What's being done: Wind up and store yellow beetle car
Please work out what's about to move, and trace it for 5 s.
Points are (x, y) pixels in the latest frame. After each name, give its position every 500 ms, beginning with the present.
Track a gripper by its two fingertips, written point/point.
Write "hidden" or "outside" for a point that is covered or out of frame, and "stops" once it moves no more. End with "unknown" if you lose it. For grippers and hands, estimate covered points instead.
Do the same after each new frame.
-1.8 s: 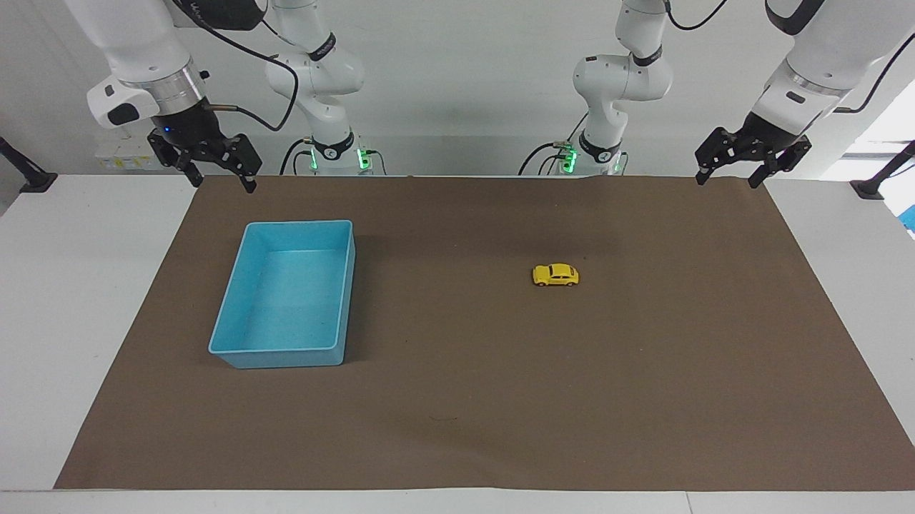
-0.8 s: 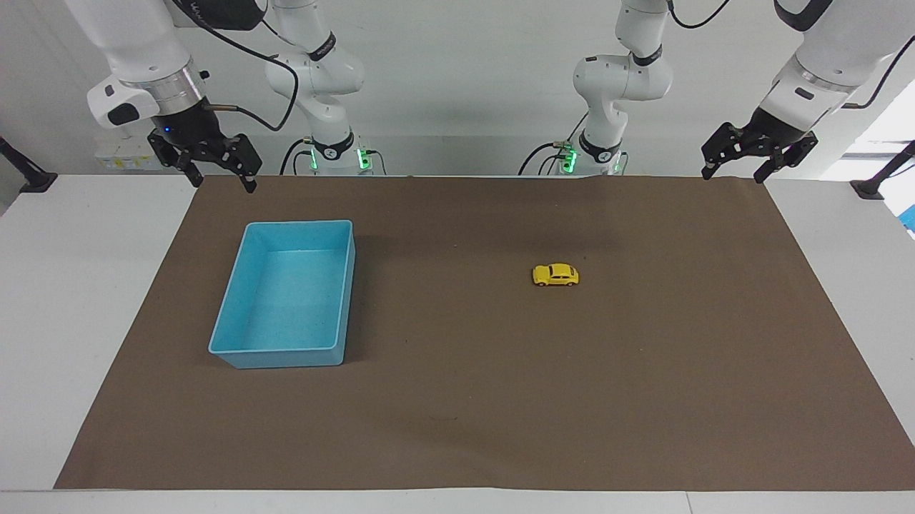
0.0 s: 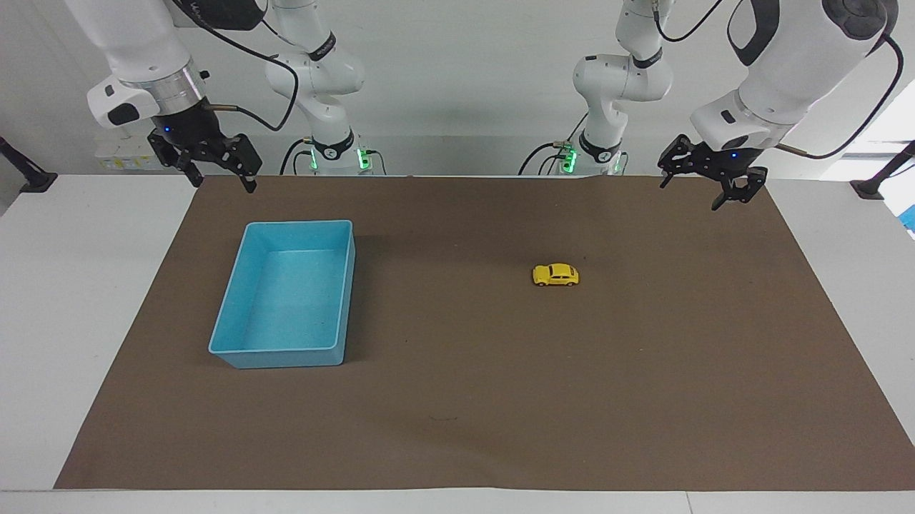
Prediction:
yellow beetle toy car: (555, 274) (555, 274) (555, 274) (555, 274) (555, 274) (555, 274) (555, 274) (555, 273) (560, 273) (577, 275) (600, 277)
robot's left gripper: (667, 186)/(716, 206) (668, 197)/(703, 232) (659, 225)/(678, 263) (611, 250)/(621, 287) (576, 261)/(581, 294) (564, 263)/(572, 294) (551, 259)/(559, 286) (553, 266)/(557, 280) (555, 267)/(558, 280) (578, 269)/(581, 283) (600, 272)/(603, 285)

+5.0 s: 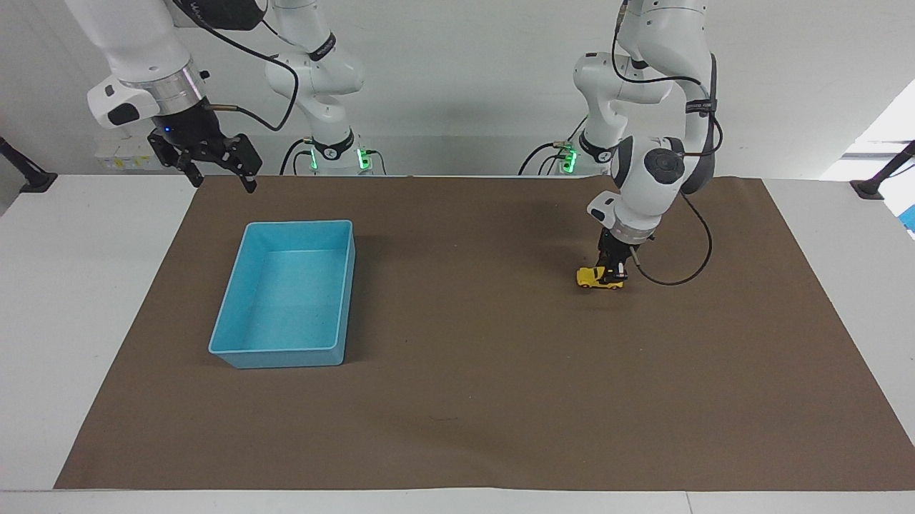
yellow beetle toy car: (600, 277) (593, 276) (572, 275) (477, 272) (381, 270) stops
robot's left gripper: (600, 272)/(603, 285) (604, 272)/(607, 286) (617, 248)/(631, 282) (659, 242)/(696, 270) (673, 235)/(724, 244) (709, 191)/(760, 195) (708, 175)/(759, 179) stops
robot's right gripper: (200, 183)/(250, 189) (201, 182)/(251, 188) (200, 182)/(250, 188) (201, 185)/(254, 186) (209, 192)/(261, 176) (245, 191)/(277, 157) (288, 199)/(304, 163) (348, 242)/(357, 208) (376, 264)/(383, 232) (376, 270)/(382, 240) (379, 279)/(383, 256)

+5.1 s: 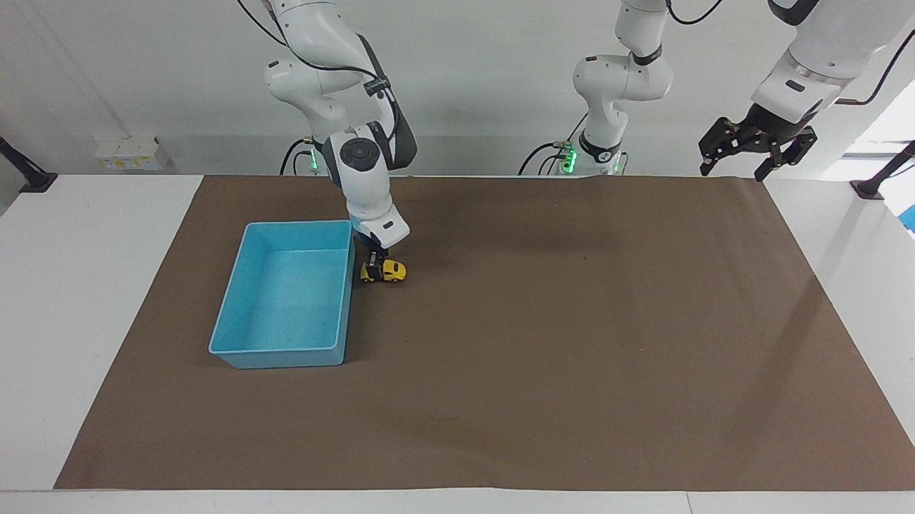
yellow beetle toy car: (382, 270) (385, 273) (383, 266) (308, 277) (295, 276) (299, 284) (302, 291) stops
robot's right gripper: (379, 279)/(383, 256) (383, 278)/(385, 264) (381, 272)/(385, 257) (302, 283)/(307, 266) (289, 283)/(294, 266) (293, 292)/(297, 276) (296, 298)/(300, 283) (291, 304)/(299, 272) (277, 298)/(294, 262) (265, 261)/(304, 232) (248, 228)/(298, 217)

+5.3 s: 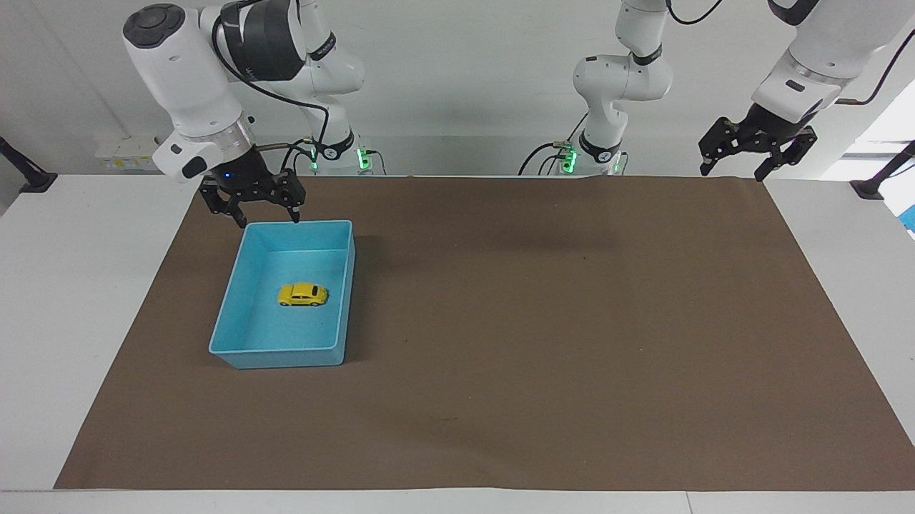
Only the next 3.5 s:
robot's right gripper: (246, 224)/(295, 219) (221, 219)/(269, 218) (236, 216)/(282, 215) (231, 209)/(278, 210) (219, 207)/(269, 209) (215, 200)/(266, 202) (217, 195)/(267, 197) (212, 189)/(262, 191)

